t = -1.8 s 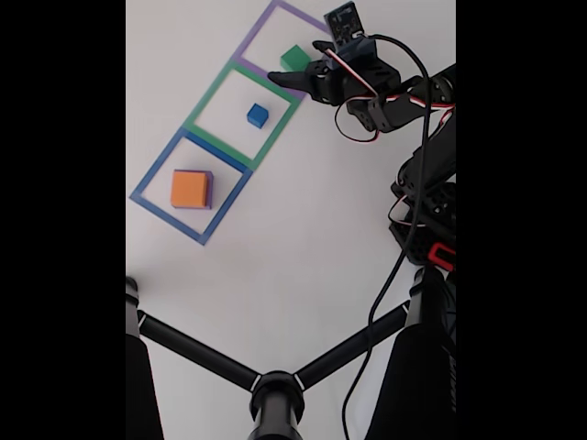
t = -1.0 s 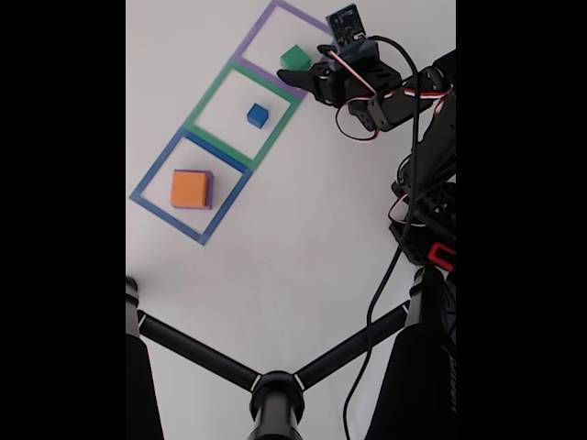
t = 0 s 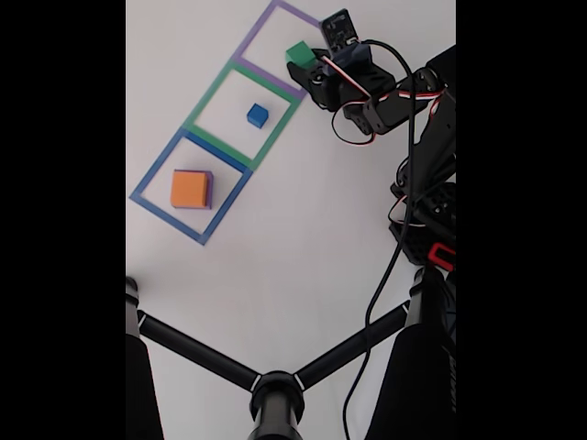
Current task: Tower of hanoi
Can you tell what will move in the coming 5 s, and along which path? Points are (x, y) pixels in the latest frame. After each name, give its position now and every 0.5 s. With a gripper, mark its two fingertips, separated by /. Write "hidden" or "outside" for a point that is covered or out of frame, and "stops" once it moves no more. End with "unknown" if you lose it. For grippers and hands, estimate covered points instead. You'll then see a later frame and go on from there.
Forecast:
green cube: (300, 56) (292, 45) (283, 34) (269, 21) (258, 84) (241, 135) (194, 171) (179, 185) stops
black robot gripper: (288, 63)/(310, 50) (280, 54)/(303, 39) (272, 44)/(295, 27) (260, 38)/(280, 15) (251, 104)/(270, 62) (236, 155)/(246, 111) (189, 189)/(196, 154) (175, 201)/(180, 168) stops

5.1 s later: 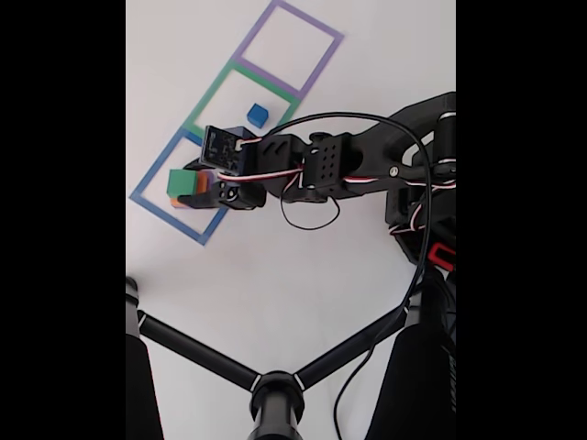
black robot gripper: (179, 199)/(184, 168) (175, 195)/(182, 156) (171, 191)/(179, 145) (249, 99)/(254, 85) (297, 67)/(304, 53) (291, 79)/(311, 56) (256, 106)/(291, 66) (249, 117)/(282, 77) (241, 129)/(272, 87) (239, 135)/(268, 93) (241, 136)/(267, 100)

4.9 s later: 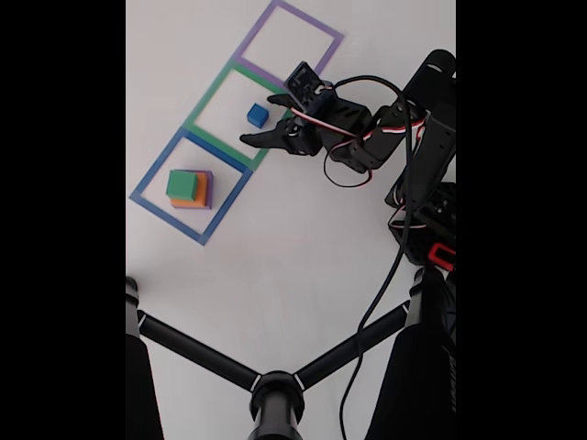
small blue cube: (258, 115) (258, 115) (253, 108) (249, 101) (244, 93) (270, 112) (213, 140) (180, 165) (174, 173) (174, 177) (176, 179)
black robot gripper: (240, 138)/(268, 99) (242, 128)/(261, 103) (240, 120)/(257, 97) (237, 112)/(253, 91) (235, 105)/(250, 82) (260, 131)/(271, 95) (205, 159)/(212, 126) (172, 180)/(178, 152) (165, 187)/(172, 161) (166, 191)/(172, 165) (166, 195)/(173, 166)

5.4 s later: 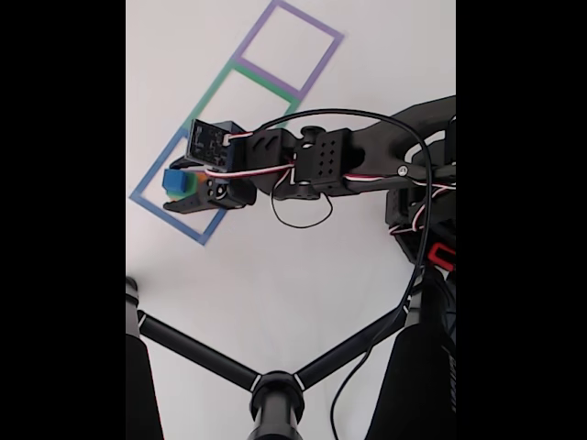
black robot gripper: (164, 206)/(171, 166) (166, 207)/(172, 162) (161, 173)/(166, 144) (196, 134)/(198, 119) (222, 129)/(225, 115) (248, 124)/(252, 112) (266, 120)/(270, 111) (280, 117)/(283, 114) (289, 126)/(291, 126) (295, 145)/(297, 144) (301, 163)/(303, 163)

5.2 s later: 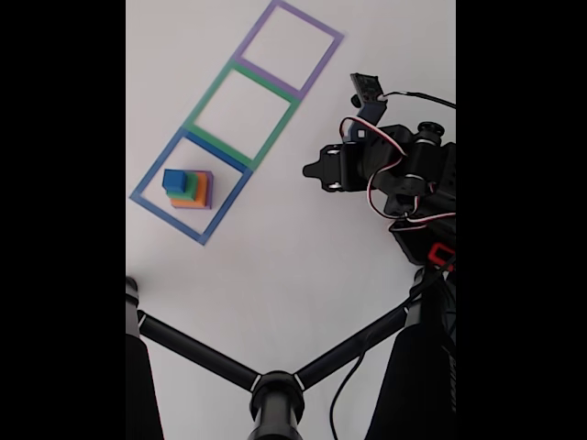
black robot gripper: (304, 170)/(305, 170) (305, 174)/(307, 174) (304, 173)/(306, 173) (303, 169)/(306, 171) (302, 165)/(307, 170) (299, 162)/(308, 169) (289, 158)/(306, 170) (279, 155)/(304, 171) (284, 160)/(301, 171) (291, 167)/(299, 172) (290, 170)/(297, 173)

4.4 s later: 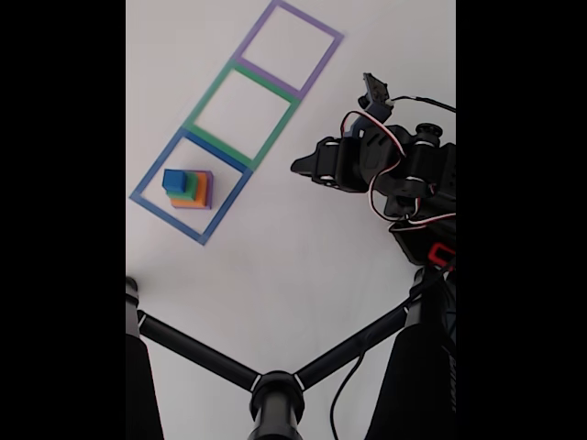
black robot gripper: (292, 167)/(299, 171) (290, 170)/(297, 173) (290, 169)/(297, 171) (292, 162)/(299, 165) (297, 153)/(301, 156) (298, 149)/(302, 151) stops

